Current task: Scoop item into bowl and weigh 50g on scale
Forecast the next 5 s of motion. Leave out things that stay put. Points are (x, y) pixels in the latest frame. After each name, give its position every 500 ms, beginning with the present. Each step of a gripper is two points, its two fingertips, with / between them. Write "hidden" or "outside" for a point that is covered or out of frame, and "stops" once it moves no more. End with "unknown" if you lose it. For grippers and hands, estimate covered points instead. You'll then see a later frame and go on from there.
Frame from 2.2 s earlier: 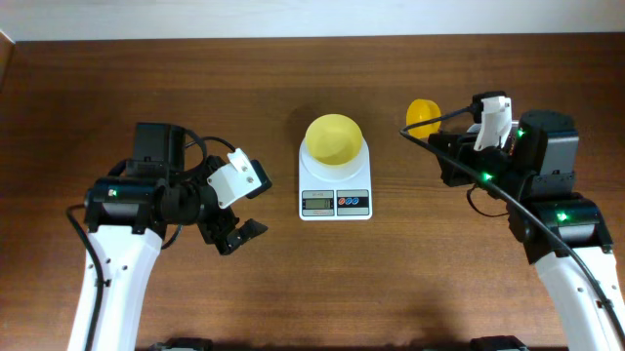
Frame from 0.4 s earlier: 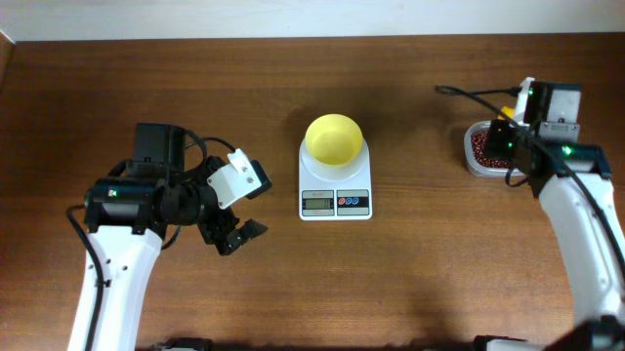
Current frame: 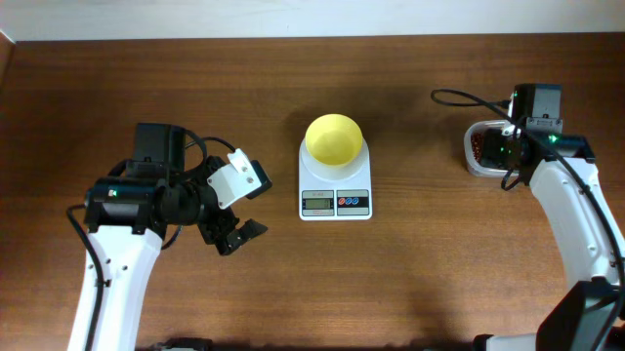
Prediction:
yellow measuring scoop: hidden hidden (494, 159) (500, 157) (502, 156) (508, 154) (496, 146) (480, 137) (463, 128) (380, 107) (356, 109)
robot's right gripper: (503, 150)/(503, 151) (493, 159)/(493, 159) (496, 160)/(496, 160) (505, 161)/(505, 161) (501, 163)/(501, 163) (518, 160)/(518, 160) (521, 157)/(521, 157) (515, 150)/(515, 150) (477, 138)/(477, 138) (398, 117)/(398, 117) (374, 120)/(375, 120)

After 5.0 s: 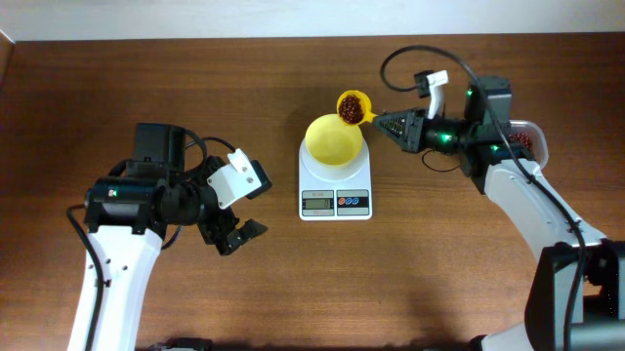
yellow measuring scoop: (356, 109) (353, 111) (349, 113) (350, 109) (349, 107) (348, 107) (344, 112) (344, 111) (342, 105) (344, 105) (347, 103)
robot's right gripper: (374, 120)/(375, 120) (373, 121)/(373, 121) (364, 123)/(364, 123) (368, 122)/(368, 122) (367, 121)/(367, 121) (366, 123)/(366, 122) (363, 124)/(363, 124) (362, 124)/(362, 123) (360, 118)/(360, 118) (355, 115)/(356, 115) (362, 115)/(362, 115)

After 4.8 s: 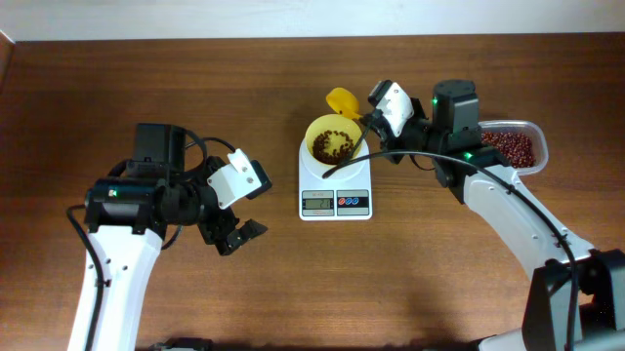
yellow measuring scoop: (346, 104) hidden hidden hidden hidden hidden hidden (513, 154) (518, 150) (509, 139) (456, 126)
robot's right gripper: (362, 118)/(362, 117) (405, 88)/(405, 88) (526, 132)/(526, 132) (509, 158)/(509, 157) (490, 158)/(490, 158) (499, 160)/(499, 161) (504, 165)/(504, 165) (518, 161)/(518, 161) (527, 159)/(527, 159) (520, 150)/(520, 151) (470, 134)/(470, 134)

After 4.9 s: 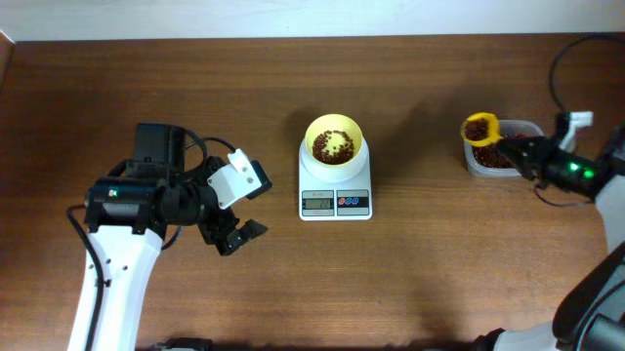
yellow measuring scoop: (483, 131) (390, 116) (356, 121) (350, 121) (349, 116) (349, 110) (350, 107) (347, 107) (343, 108) (345, 111) (349, 113)
robot's right gripper: (496, 143)/(496, 143) (399, 127)/(399, 127) (368, 132)/(369, 132) (367, 133)/(367, 132) (367, 128)/(367, 128) (368, 124)/(368, 124) (368, 120)/(369, 120) (365, 121)/(365, 121) (363, 120)/(363, 120) (363, 122)/(363, 121) (367, 125)/(367, 124)

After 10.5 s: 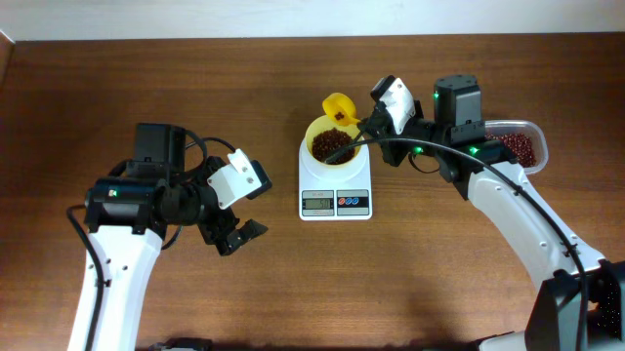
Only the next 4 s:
yellow measuring scoop: (342, 110) (343, 112) (343, 113) (355, 111) (424, 106) (514, 130) (525, 120) (507, 154) (483, 200)
robot's right gripper: (359, 124)/(359, 123) (359, 124)/(359, 124) (360, 127)/(360, 127) (360, 126)/(360, 126) (446, 116)/(446, 116) (536, 139)/(536, 139) (536, 132)/(536, 132) (523, 122)/(523, 122) (501, 208)/(501, 208)

